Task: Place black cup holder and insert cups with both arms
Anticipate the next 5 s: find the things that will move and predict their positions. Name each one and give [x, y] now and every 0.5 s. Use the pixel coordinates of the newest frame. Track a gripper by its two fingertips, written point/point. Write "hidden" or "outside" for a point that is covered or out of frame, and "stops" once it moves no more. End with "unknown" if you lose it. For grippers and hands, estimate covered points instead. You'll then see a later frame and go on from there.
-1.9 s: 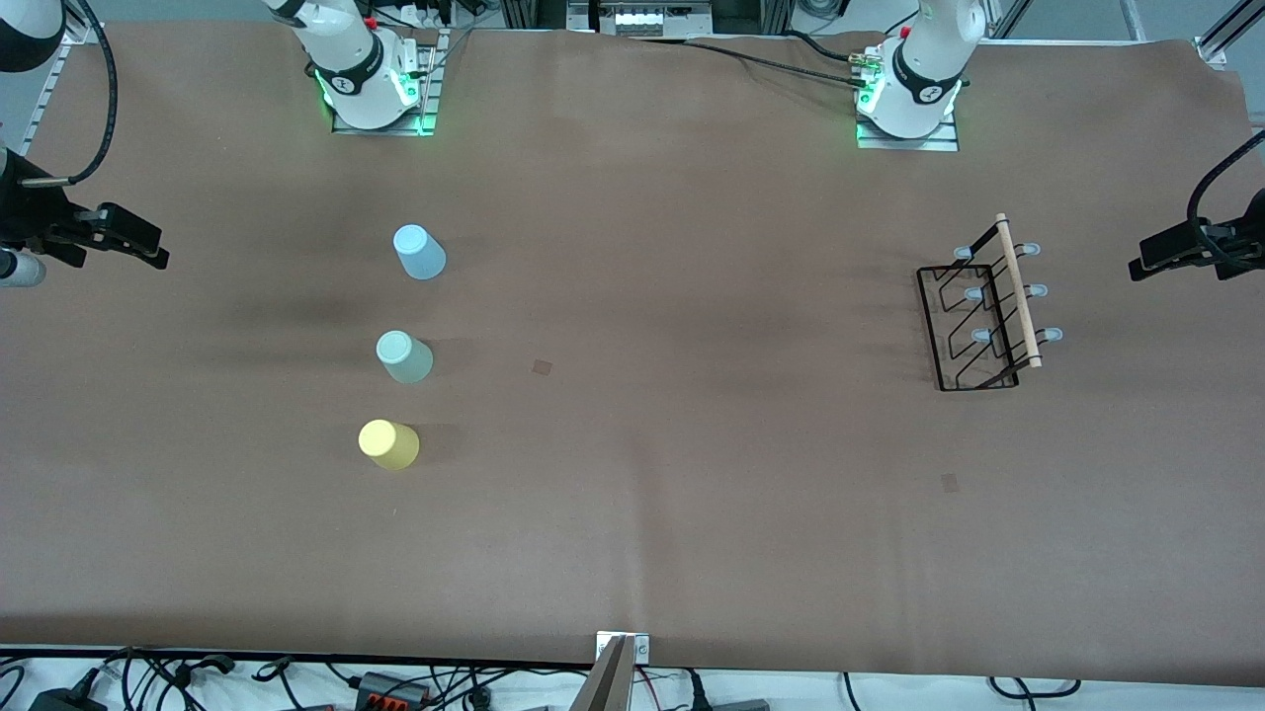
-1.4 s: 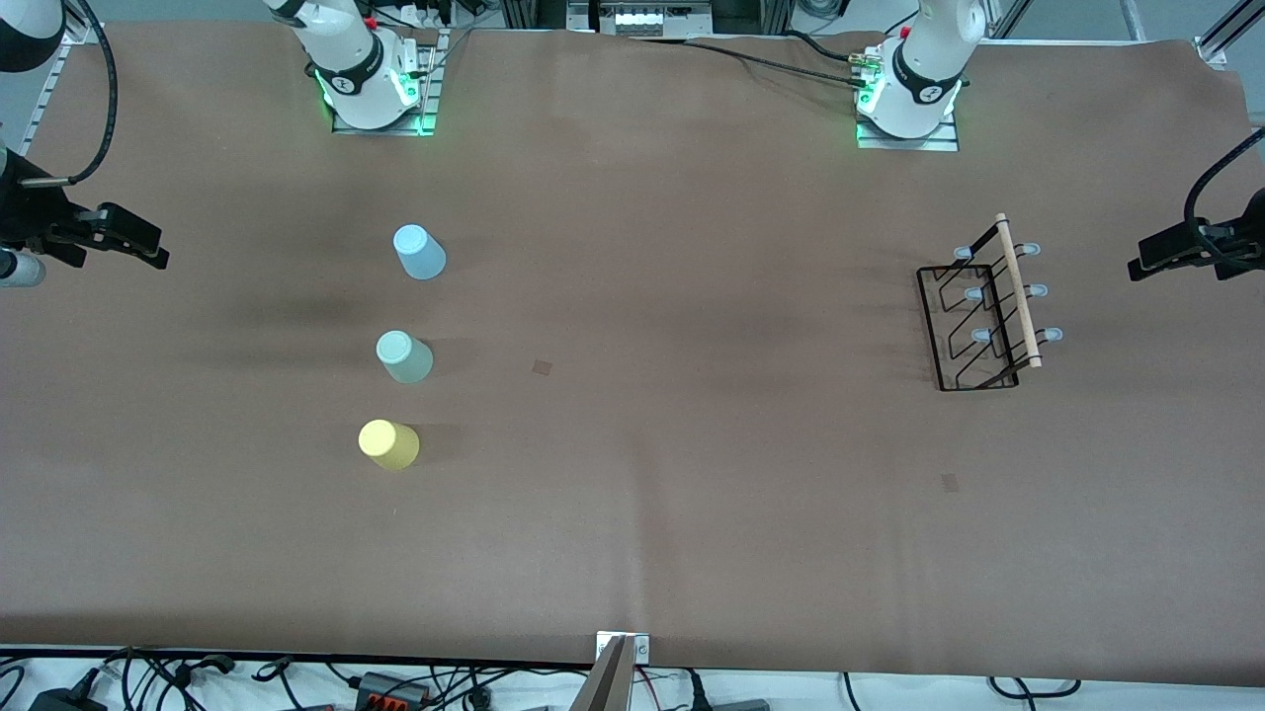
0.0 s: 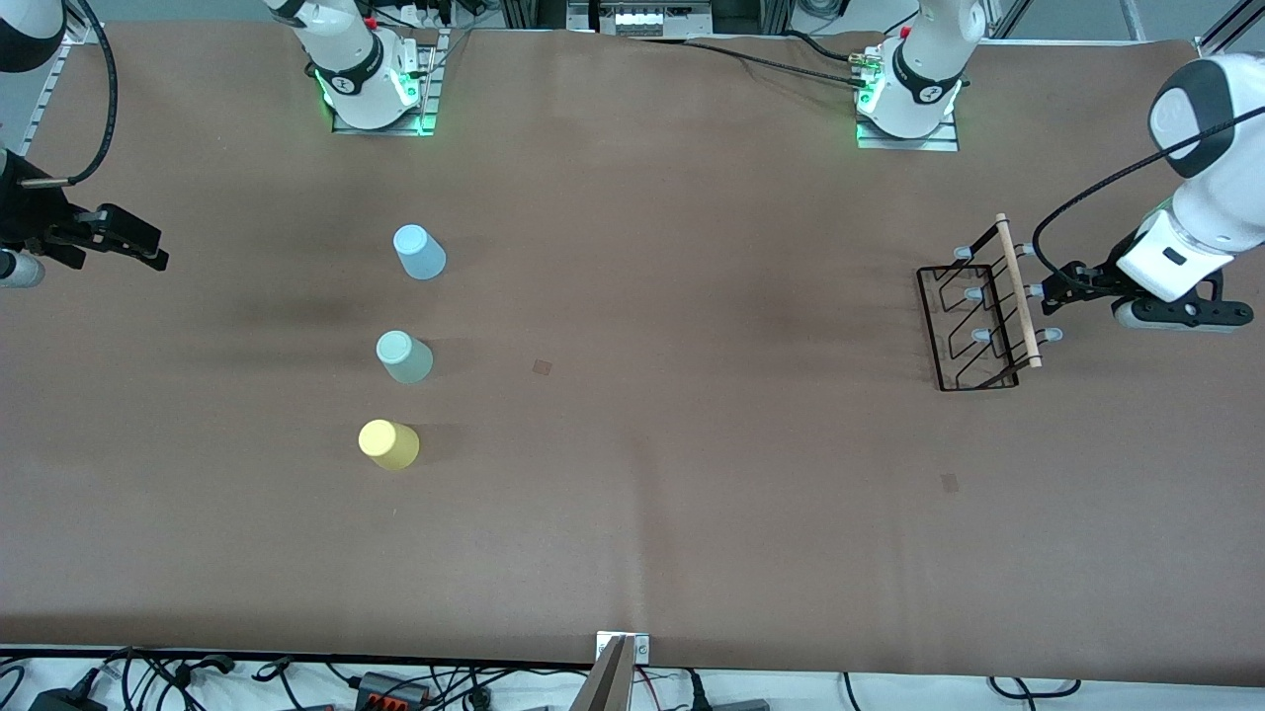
black wire cup holder with wooden handle: [986, 316] [986, 316] [986, 316] [987, 316] [988, 316] [974, 317] [925, 319] [860, 325] [758, 342] [656, 359] [625, 359]
robot's left gripper: [1047, 309]/[1111, 312] [1018, 292]/[1073, 294] [994, 284]/[1039, 285] [996, 288]/[1034, 288] [1000, 288]/[1028, 288] [1012, 288]/[1021, 288] [984, 298]/[993, 298] [860, 291]/[871, 291] [707, 308]/[717, 308] [630, 331]/[641, 331] [609, 331]/[619, 332]
robot's right gripper: [85, 263]/[162, 264] [86, 263]/[161, 265] [85, 263]/[162, 265] [85, 263]/[161, 265] [85, 263]/[161, 265] [85, 263]/[161, 265] [86, 264]/[162, 266] [122, 297]/[192, 298] [202, 341]/[267, 337] [279, 371]/[339, 363] [321, 370]/[376, 365]

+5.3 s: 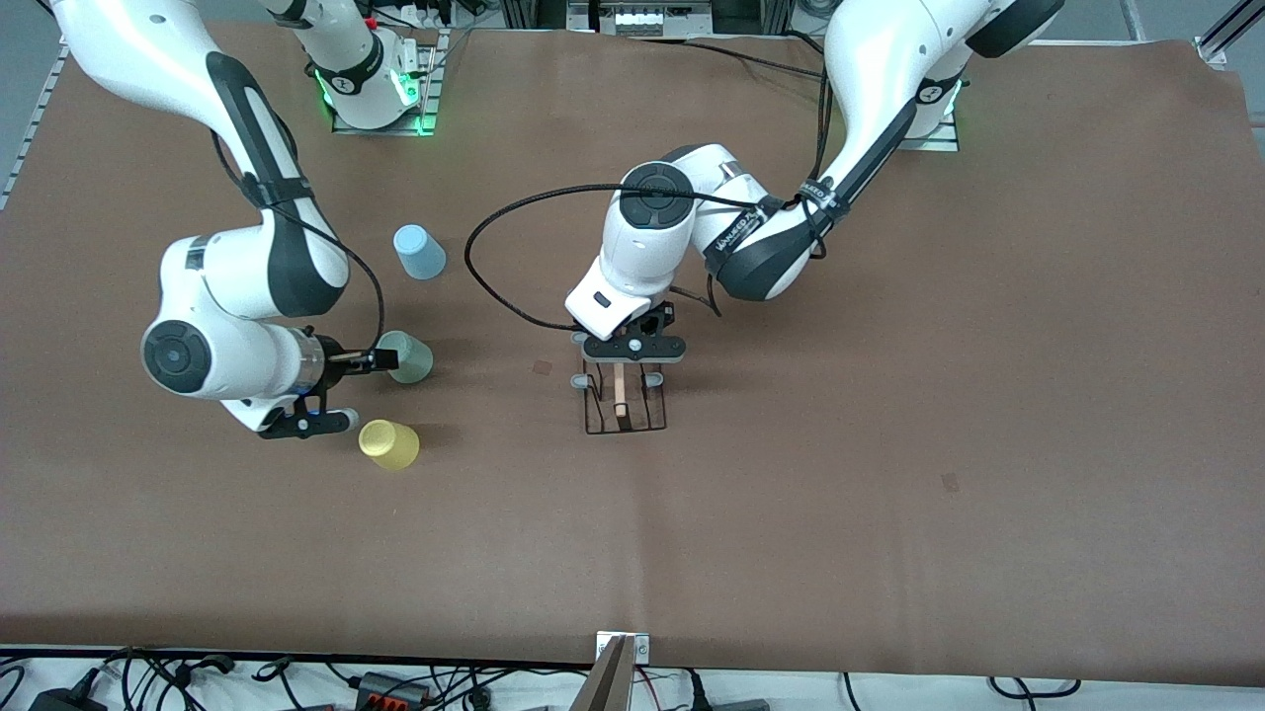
pale green cup: [405, 355] [405, 355] [405, 355] [401, 361] [429, 360] [524, 318] [566, 300] [576, 304] stops
robot's left gripper: [606, 338]/[624, 338] [707, 374]/[774, 365] [949, 359]/[1027, 337] [1084, 282]/[1174, 273] [1085, 257]/[1177, 263] [1088, 233]/[1175, 240] [1094, 228]/[1179, 234] stops
robot's right gripper: [336, 368]/[389, 363] [370, 361]/[422, 356] [370, 348]/[421, 346] [380, 345]/[415, 345] [392, 344]/[431, 345] [502, 297]/[541, 297] [537, 280]/[576, 280] [554, 272]/[593, 270] [549, 282]/[592, 284] [450, 345]/[506, 364] [361, 431]/[416, 451]

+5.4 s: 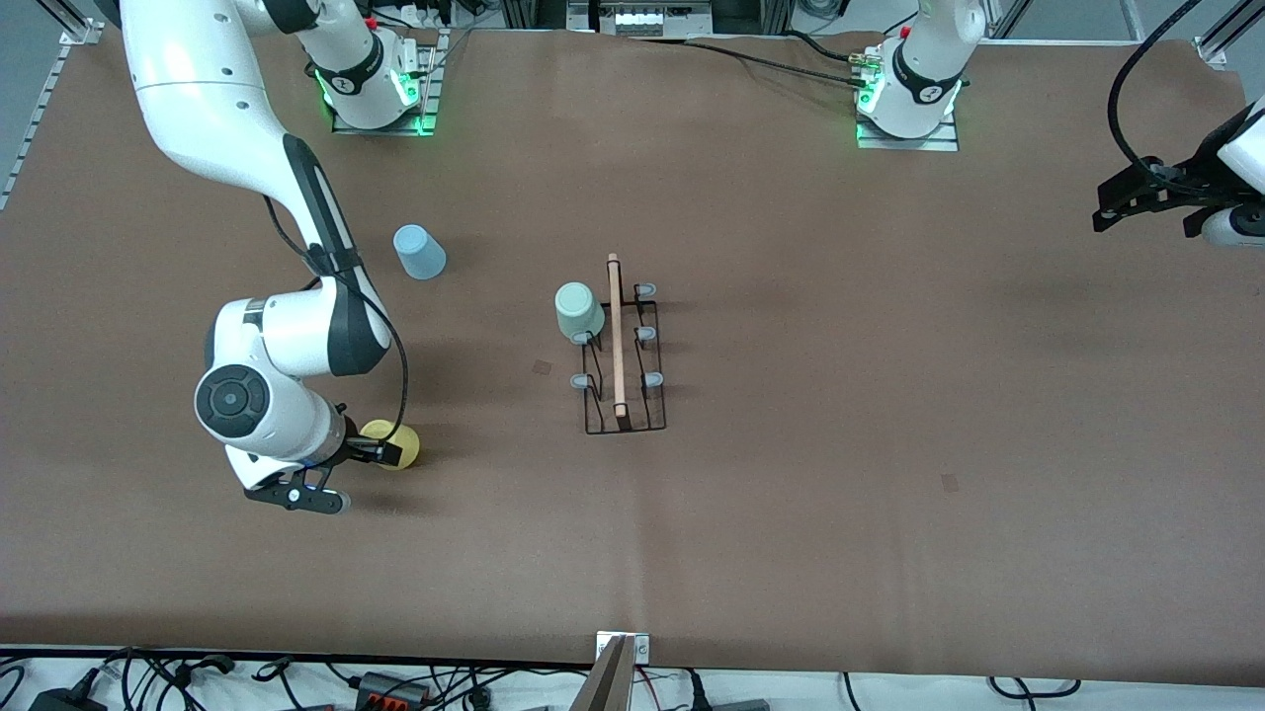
yellow cup: [389, 444] [403, 447] [417, 451] [461, 438] [545, 407] [578, 388] stops
robot's right gripper: [332, 447]/[387, 458] [353, 444]/[406, 453] [366, 432]/[403, 437] [445, 438]/[486, 437] [521, 400]/[562, 401] [551, 383]/[592, 382] [552, 379]/[591, 378] [542, 380]/[599, 380] [494, 399]/[555, 401] [376, 386]/[444, 393] [354, 385]/[423, 391]

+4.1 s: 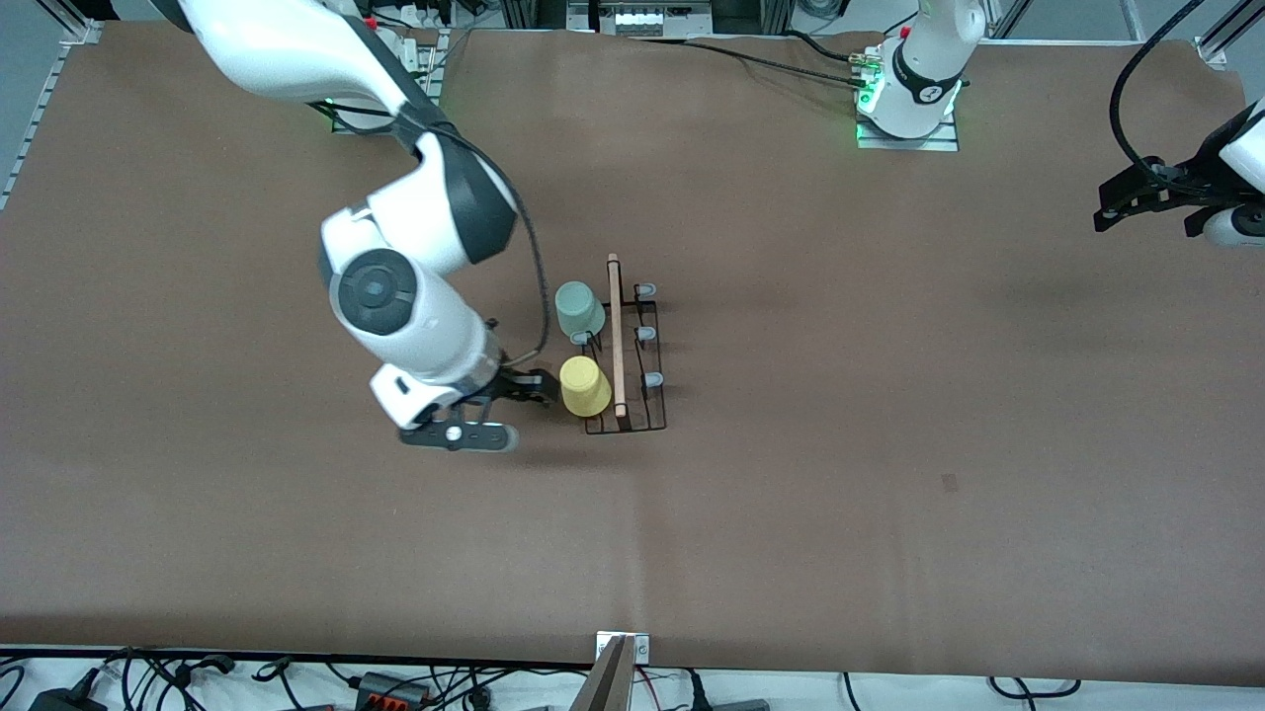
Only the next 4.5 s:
robot's right gripper: [481, 399]/[544, 402] [369, 386]/[437, 392] [353, 385]/[422, 391] [349, 387]/[418, 391] [329, 394]/[399, 395] [296, 402]/[366, 405] [179, 407]/[250, 415] [49, 365]/[132, 370] [40, 331]/[121, 335] [69, 286]/[146, 289]

